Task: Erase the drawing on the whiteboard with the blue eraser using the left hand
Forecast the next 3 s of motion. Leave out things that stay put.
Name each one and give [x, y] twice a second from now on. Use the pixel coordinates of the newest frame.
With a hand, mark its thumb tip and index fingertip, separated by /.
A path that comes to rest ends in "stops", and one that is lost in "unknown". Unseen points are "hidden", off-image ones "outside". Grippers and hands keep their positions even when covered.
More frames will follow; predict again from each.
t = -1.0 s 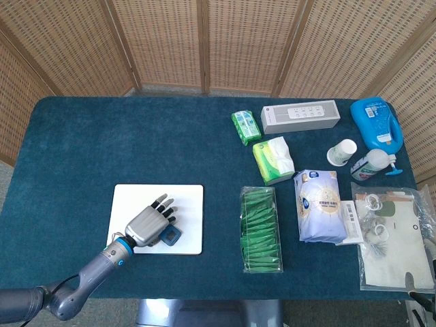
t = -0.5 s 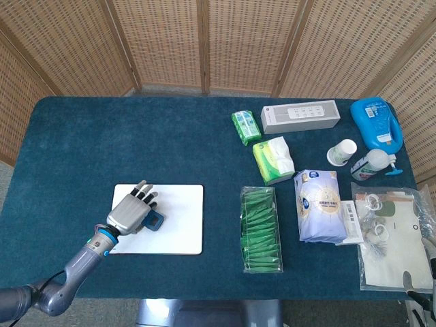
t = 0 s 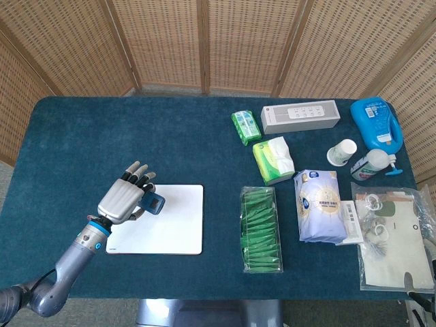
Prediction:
blue eraser: [146, 200] [148, 209] [137, 205] [117, 204] [119, 204] [123, 196] [123, 196]
left robot hand: [142, 211]/[153, 186] [144, 219]/[154, 196] [134, 215]/[143, 191] [112, 217]/[119, 188] [104, 222]/[115, 184] [87, 222]/[93, 183] [53, 240]/[50, 200]
right robot hand: [408, 274]/[424, 240] [408, 274]/[424, 240] [402, 270]/[418, 236] [394, 267]/[408, 232] [397, 267]/[411, 233] [397, 259]/[411, 224] [387, 251]/[393, 218]

